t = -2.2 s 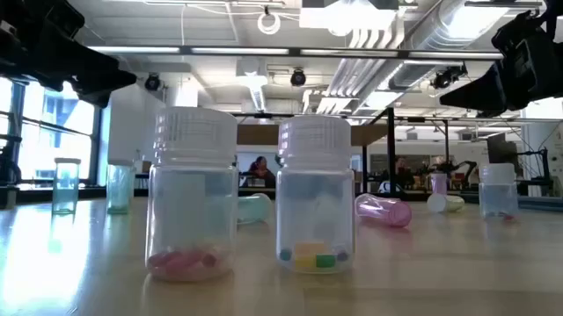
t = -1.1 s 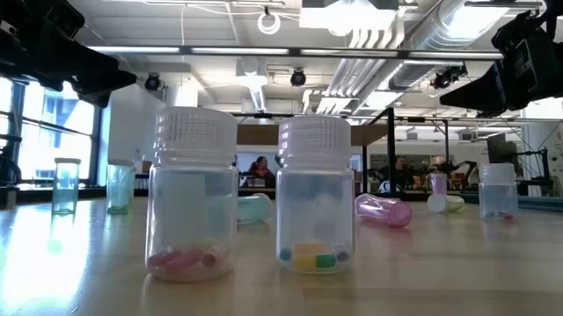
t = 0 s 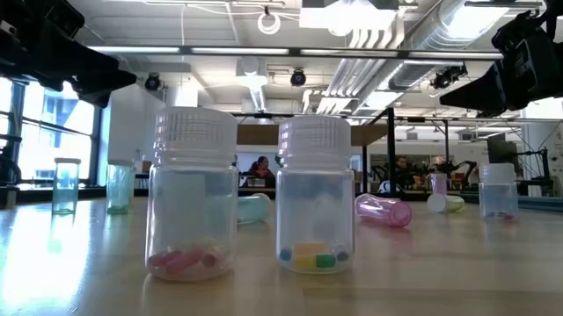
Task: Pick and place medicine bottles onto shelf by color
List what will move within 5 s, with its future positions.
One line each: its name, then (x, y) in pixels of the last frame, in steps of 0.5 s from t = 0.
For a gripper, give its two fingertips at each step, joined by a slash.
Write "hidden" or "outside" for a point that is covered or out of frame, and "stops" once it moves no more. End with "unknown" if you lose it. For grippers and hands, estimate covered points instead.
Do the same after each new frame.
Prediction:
robot's left gripper: (134, 77)/(118, 65) (135, 75)/(119, 62) (136, 83)/(122, 70) (143, 88)/(132, 75) (145, 90)/(136, 76) (147, 57)/(139, 36) (158, 53)/(156, 35) (154, 106)/(158, 91) (136, 148)/(143, 139) (124, 167)/(130, 163) (123, 171)/(128, 169)

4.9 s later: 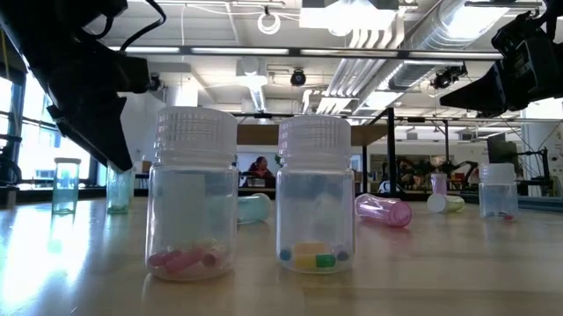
teal pill vial: (119, 186) (119, 186) (133, 170) (169, 129) (205, 88) hidden hidden hidden hidden hidden hidden
robot's left gripper: (123, 171)/(128, 169) (123, 171)/(126, 170) (124, 171)/(126, 170) (158, 134)/(161, 131) (215, 76)/(220, 73) (210, 71)/(216, 69) (221, 97)/(228, 95) (220, 114)/(226, 113) (220, 115)/(226, 114) (216, 116)/(227, 114) (229, 89)/(239, 86)

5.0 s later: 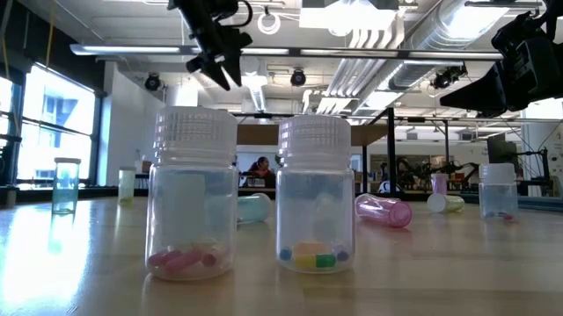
robot's left gripper: (229, 89)/(239, 86) (248, 65)/(255, 59) (267, 75)/(271, 66) (267, 65)/(266, 45) (256, 56)/(251, 29) (259, 43)/(253, 12) stops
robot's right gripper: (440, 103)/(440, 103) (440, 103)/(440, 103) (440, 104)/(440, 104) (440, 104)/(440, 104) (441, 102)/(441, 102) (452, 36)/(444, 46) (473, 15)/(453, 44) (494, 96)/(478, 110) (503, 148)/(490, 154) (494, 172)/(483, 172) (492, 182)/(485, 181)

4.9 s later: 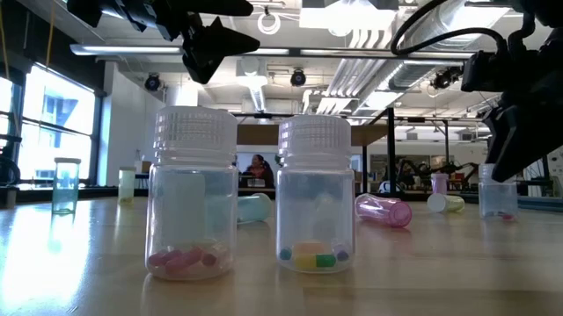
clear pill bottle with white cap: (498, 192) (463, 167) (377, 103) (343, 83) (342, 91) (341, 98) (342, 106) (343, 114) (343, 118) stops
robot's left gripper: (259, 44)/(253, 14) (259, 45)/(253, 15) (266, 62)/(265, 38) (263, 68)/(263, 46) (262, 72)/(261, 51) (258, 76)/(258, 54) (258, 76)/(257, 55) (257, 74)/(256, 52) (257, 74)/(255, 52) (244, 95)/(242, 75) (231, 97)/(228, 75)
robot's right gripper: (492, 182)/(485, 181) (468, 164)/(464, 169) (365, 81)/(366, 94) (345, 57)/(351, 63) (360, 68)/(367, 71) (343, 96)/(349, 97) (339, 117)/(344, 117) (338, 117)/(345, 118) (341, 103)/(349, 104) (366, 62)/(371, 67) (399, 69)/(402, 80)

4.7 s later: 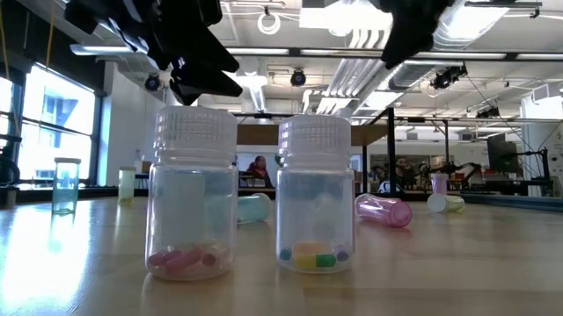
pale yellow-green pill vial: (127, 185) (127, 185) (127, 185) (127, 185) (127, 185) (127, 185) (127, 185) (127, 185) (127, 185) hidden (244, 72)
robot's left gripper: (241, 93)/(238, 72) (213, 103)/(210, 82) (148, 104)/(142, 85) (120, 125)/(134, 122) (123, 139)/(141, 139) (120, 156)/(139, 160) (119, 167)/(139, 172) (122, 170)/(134, 174) (126, 169)/(136, 173) (198, 117)/(204, 116) (249, 54)/(254, 53)
robot's right gripper: (384, 62)/(388, 70) (404, 84)/(406, 96) (396, 82)/(398, 95) (391, 74)/(393, 87) stops

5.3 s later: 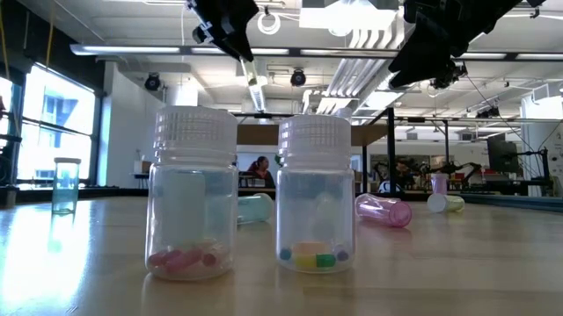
pale yellow-green pill vial: (249, 69) (257, 96) (259, 112) (259, 118) stops
robot's left gripper: (246, 62)/(251, 62) (256, 86)/(261, 86) (256, 103)/(261, 104) (257, 112)/(262, 112) (255, 114)/(261, 115) (257, 113)/(262, 114) (258, 112)/(266, 113) (257, 89)/(265, 88) (270, 77)/(277, 75) (303, 73)/(309, 66) (334, 65)/(337, 48)
robot's right gripper: (390, 73)/(392, 86) (390, 73)/(392, 86) (391, 74)/(392, 87) (391, 74)/(392, 87) (390, 74)/(392, 87) (390, 74)/(392, 87) (391, 74)/(392, 87) (391, 74)/(393, 87) (403, 85)/(406, 98) (420, 106)/(426, 114) (418, 99)/(427, 104)

